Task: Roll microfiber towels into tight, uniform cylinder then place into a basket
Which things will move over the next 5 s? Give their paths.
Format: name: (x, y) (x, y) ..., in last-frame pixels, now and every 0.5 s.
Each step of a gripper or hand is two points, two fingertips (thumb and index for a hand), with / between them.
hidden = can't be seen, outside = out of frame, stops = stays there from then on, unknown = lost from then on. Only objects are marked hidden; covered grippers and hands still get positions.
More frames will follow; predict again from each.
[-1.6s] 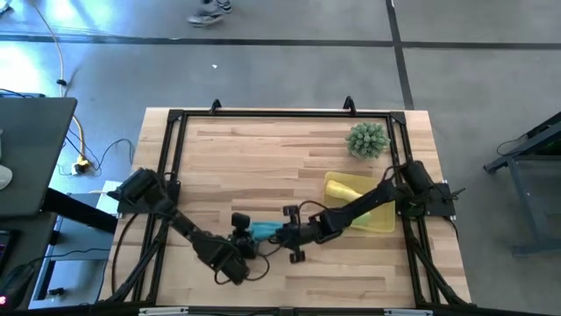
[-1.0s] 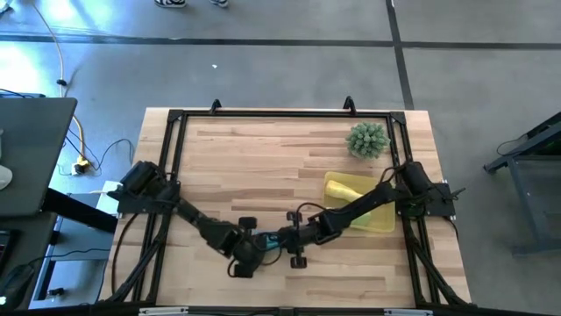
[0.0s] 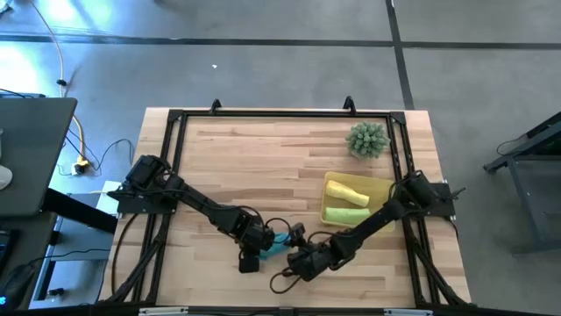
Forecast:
teal microfiber towel: (272, 246) (270, 244) (268, 243) (265, 246) (265, 247) (267, 245) (271, 255) (272, 255) (272, 255) (273, 255) (295, 227)
robot's left gripper: (256, 254)/(256, 254) (256, 254)/(256, 254) (242, 243)/(242, 247) (244, 244)/(244, 250) (260, 245)/(259, 256) (261, 245)/(261, 251) (260, 258)/(260, 259) (265, 256)/(265, 257) (267, 256)/(267, 256) (266, 257)/(266, 260) (253, 250)/(252, 254)
robot's right gripper: (288, 255)/(284, 245) (285, 248)/(283, 242) (285, 249)/(285, 249) (281, 254)/(281, 254) (280, 252)/(280, 252) (279, 249)/(279, 249) (284, 245)/(284, 243) (283, 270)/(278, 260) (279, 254)/(276, 247) (278, 254)/(277, 250) (287, 250)/(287, 250)

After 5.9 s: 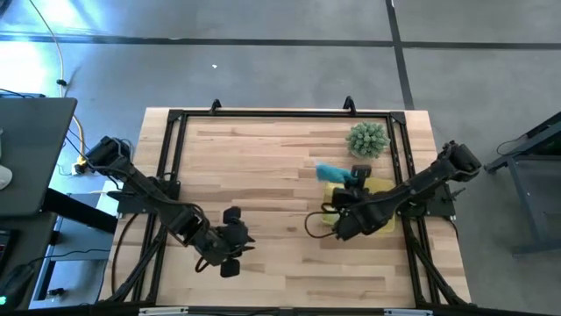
teal microfiber towel: (337, 175) (340, 194) (343, 207) (343, 204) stops
robot's left gripper: (254, 243)/(254, 248) (255, 241)/(255, 246) (256, 242)/(256, 247) (257, 243)/(257, 248) (256, 248)/(256, 253) (257, 248)/(257, 254) (257, 248)/(257, 253) (253, 232)/(252, 237) (245, 201)/(246, 206) (256, 199)/(256, 204) (248, 184)/(249, 187)
robot's right gripper: (344, 178)/(344, 178) (350, 202)/(350, 202) (348, 214)/(348, 214) (345, 209)/(346, 208) (347, 208)/(347, 208) (345, 207)/(346, 206) (347, 207)/(352, 196) (366, 194)/(370, 181) (346, 201)/(347, 190) (343, 202)/(344, 191) (343, 197)/(345, 186)

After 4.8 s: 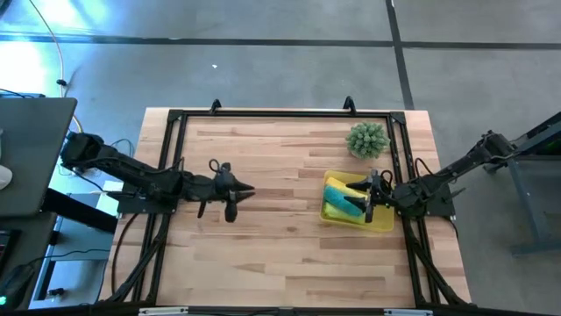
robot's left gripper: (256, 190)/(257, 194) (239, 180)/(239, 183) (233, 182)/(234, 186) (233, 181)/(234, 184) (233, 181)/(233, 184) (223, 167)/(223, 170) (207, 142)/(208, 145) (191, 122)/(193, 124) (176, 110)/(178, 111) (164, 105)/(166, 105) (165, 106)/(167, 106)
robot's right gripper: (343, 197)/(345, 187) (344, 209)/(344, 198) (345, 210)/(344, 199) (345, 211)/(344, 199) (345, 212)/(344, 200) (348, 206)/(347, 195) (349, 180)/(351, 170) (359, 149)/(364, 142) (374, 128)/(382, 126) (391, 119)/(400, 119) (393, 118)/(402, 119)

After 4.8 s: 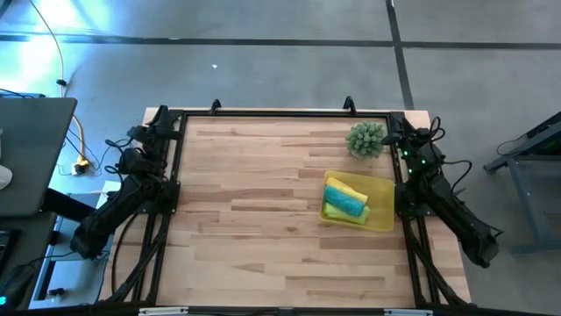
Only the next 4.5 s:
human hand: outside outside outside outside outside outside outside (0, 305)/(4, 296) (0, 298)/(7, 288) (0, 285)/(12, 275)

